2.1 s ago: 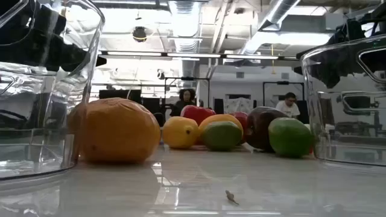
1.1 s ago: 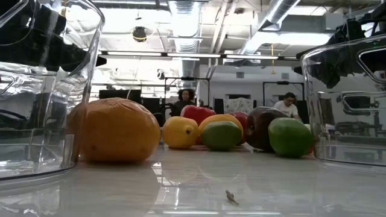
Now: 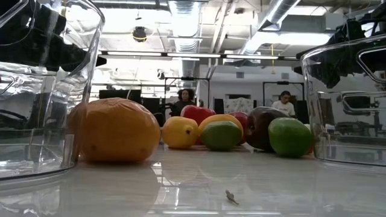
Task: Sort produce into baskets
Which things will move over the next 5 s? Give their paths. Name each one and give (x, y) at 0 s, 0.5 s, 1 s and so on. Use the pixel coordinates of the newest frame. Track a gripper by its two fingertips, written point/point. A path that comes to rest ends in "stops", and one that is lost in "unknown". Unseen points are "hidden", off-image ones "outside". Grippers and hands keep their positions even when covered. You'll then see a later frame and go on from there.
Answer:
robot's left gripper: (105, 63)/(97, 60) (106, 47)/(99, 32) (105, 27)/(101, 12) (124, 55)/(121, 44) (138, 83)/(135, 73) (132, 105)/(127, 92) (118, 121)/(107, 124) (105, 121)/(91, 125) (126, 89)/(117, 87) (71, 40)/(54, 9) (71, 44)/(56, 8)
robot's right gripper: (296, 60)/(295, 74) (296, 60)/(295, 74) (297, 43)/(295, 60) (293, 49)/(291, 66) (278, 52)/(278, 65) (269, 60)/(268, 70) (267, 61)/(265, 72) stops

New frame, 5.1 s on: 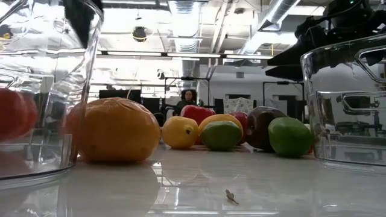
red ribbed bell pepper: (12, 115) (11, 118) (11, 121) (10, 122) (10, 122) (10, 122) (11, 122) (13, 122) stops
long red chili pepper: hidden hidden hidden hidden hidden (100, 61) (35, 56) (14, 73) (5, 97) (3, 101) (3, 101)
robot's left gripper: (96, 51)/(95, 30) (126, 99)/(139, 88) (125, 132)/(135, 128) (130, 136)/(135, 137) (135, 123)/(137, 123) (132, 29)/(131, 15) (36, 19)/outside (113, 51)/(110, 25) (143, 93)/(150, 94) (152, 110)/(160, 112) (149, 128)/(162, 130)
robot's right gripper: (266, 63)/(265, 74) (267, 67)/(266, 78) (267, 67)/(266, 78) (267, 67)/(266, 78) (267, 67)/(266, 79) stops

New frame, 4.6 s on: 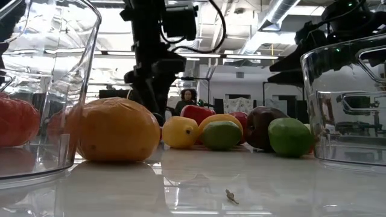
long red chili pepper: (3, 101) (3, 101) (3, 101) (3, 101) (3, 101) (4, 105) (7, 124) (11, 142) (13, 157) (10, 158) (7, 159)
long dark eggplant: hidden hidden hidden hidden (123, 79) (71, 44) (55, 75) (38, 106) (24, 131) (20, 130) (16, 129)
orange pumpkin: (115, 130) (115, 130) (115, 130) (115, 130) (115, 130) (115, 130) (115, 130) (115, 130) (114, 130) (109, 130) (104, 130)
clear plastic basket: (40, 90) (40, 90) (40, 90) (40, 90) (40, 90) (40, 90) (40, 90) (40, 90) (39, 90) (34, 89) (29, 88)
robot's left gripper: (151, 114)/(162, 114) (149, 133)/(162, 136) (133, 136)/(140, 141) (126, 130)/(127, 132) (151, 81)/(153, 78) (80, 35)/(72, 25) (52, 23)/(33, 3) (164, 33)/(170, 2) (174, 92)/(176, 66) (168, 116)/(160, 101) (142, 138)/(117, 134)

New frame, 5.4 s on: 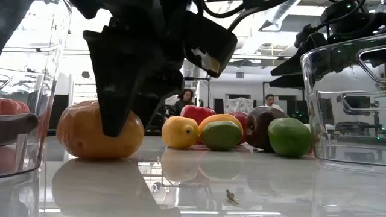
orange pumpkin: (100, 130) (103, 130) (136, 79) (99, 36) (17, 16) (9, 125) stops
robot's left gripper: (133, 138)/(109, 134) (134, 137)/(116, 135) (163, 81)/(152, 73) (135, 23)/(123, 1) (43, 27)/(20, 3) (67, 40)/(47, 15) (152, 61)/(152, 54) (177, 78)/(175, 80) (187, 49)/(189, 53) (195, 57)/(197, 61) (175, 39)/(183, 36)
robot's right gripper: (269, 74)/(269, 86) (269, 74)/(269, 86) (269, 74)/(269, 86) (270, 75)/(270, 87) (270, 75)/(269, 87) (270, 75)/(269, 87) (270, 75)/(269, 87) (270, 75)/(270, 88) (273, 72)/(269, 84) (257, 85)/(254, 93) (231, 101)/(230, 105)

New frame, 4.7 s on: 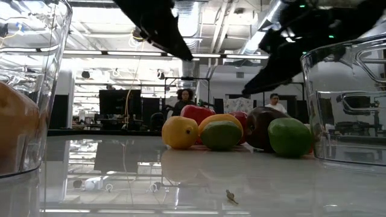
red tomato with green stem: (238, 128) (238, 128) (238, 128) (258, 83) (319, 99) (359, 121) (355, 125) (354, 127) stops
dark purple fruit: (268, 129) (268, 129) (268, 129) (268, 129) (268, 129) (268, 129) (268, 129) (268, 128) (267, 127) (274, 105) (314, 67)
robot's left gripper: (187, 58)/(191, 59) (175, 26)/(183, 22) (173, 29)/(180, 25) (173, 28)/(179, 24) (174, 27)/(180, 22) (174, 30)/(180, 24) outside (150, 0)/outside (149, 3)/outside stops
robot's right gripper: (242, 88)/(241, 94) (227, 111)/(227, 114) (230, 129)/(231, 130) (247, 84)/(244, 91) (341, 40)/(319, 67) (340, 48)/(322, 76) (271, 70)/(261, 90) (269, 112)/(255, 118) (272, 125)/(258, 126) (271, 93)/(260, 97) (331, 48)/(316, 65)

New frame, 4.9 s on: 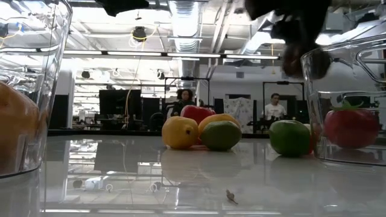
dark purple fruit: (306, 61) (345, 91) (362, 107) (380, 124) (383, 126) stops
robot's left gripper: (149, 5)/outside (149, 6)/outside (149, 6)/outside (148, 6)/outside (148, 6)/outside (147, 11)/(148, 3) (147, 12)/(148, 3) (147, 14)/(147, 4) stops
robot's right gripper: (313, 51)/(300, 65) (354, 78)/(336, 89) (319, 62)/(308, 72) (237, 89)/(241, 88) (211, 95)/(224, 94) (206, 116)/(221, 114) (212, 118)/(228, 117) (211, 127)/(226, 126) (212, 127)/(224, 127) (218, 108)/(227, 107) (264, 63)/(260, 74)

